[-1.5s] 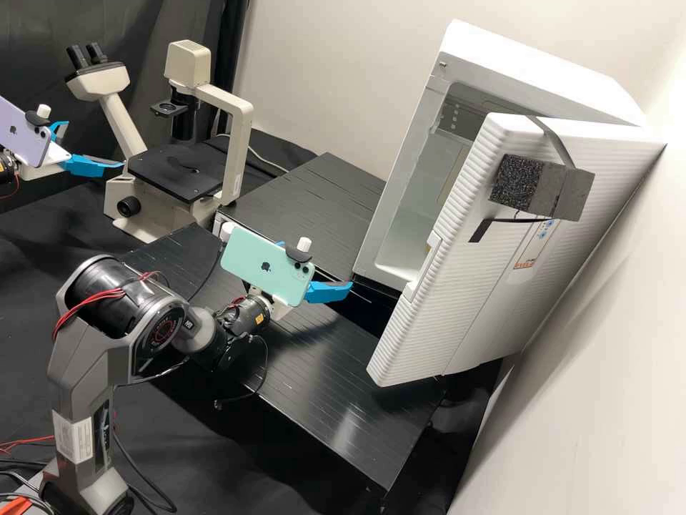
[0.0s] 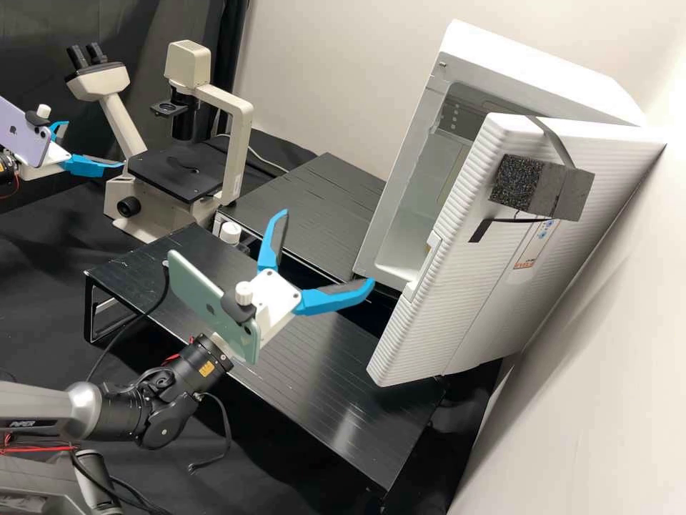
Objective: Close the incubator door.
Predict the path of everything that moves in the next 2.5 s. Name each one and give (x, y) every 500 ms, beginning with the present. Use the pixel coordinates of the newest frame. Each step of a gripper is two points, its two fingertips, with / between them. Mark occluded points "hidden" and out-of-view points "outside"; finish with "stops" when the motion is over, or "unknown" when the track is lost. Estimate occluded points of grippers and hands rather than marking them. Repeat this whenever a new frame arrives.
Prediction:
white ribbed incubator door: (507, 244) (506, 241) (503, 234) (496, 220) (492, 208) (492, 208)
right gripper: (287, 210)/(373, 280) (316, 237)/(394, 313) (327, 241)/(400, 315) (303, 220)/(378, 281) (283, 201)/(359, 245) (284, 200)/(358, 245)

